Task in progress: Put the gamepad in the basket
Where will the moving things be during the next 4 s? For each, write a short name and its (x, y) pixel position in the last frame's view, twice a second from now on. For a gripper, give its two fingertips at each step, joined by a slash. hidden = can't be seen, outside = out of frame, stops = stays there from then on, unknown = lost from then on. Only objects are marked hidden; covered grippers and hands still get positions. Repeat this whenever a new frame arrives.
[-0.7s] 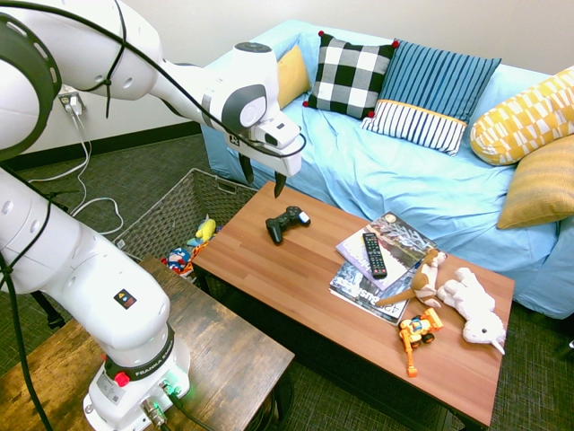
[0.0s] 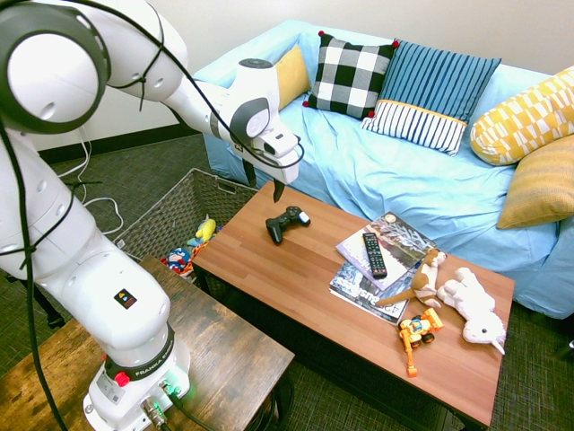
black gamepad: (287, 222) (287, 222) (287, 222) (287, 222) (287, 219) (286, 214) (275, 211) (237, 211) (200, 212)
gripper: (277, 198)/(256, 185) (280, 202)/(265, 189) (286, 211)/(273, 198) (290, 227)/(277, 215) (292, 230)/(280, 217) (289, 227)/(280, 217) (281, 204)/(273, 196) (221, 177)/(211, 171) (193, 203)/(183, 198)

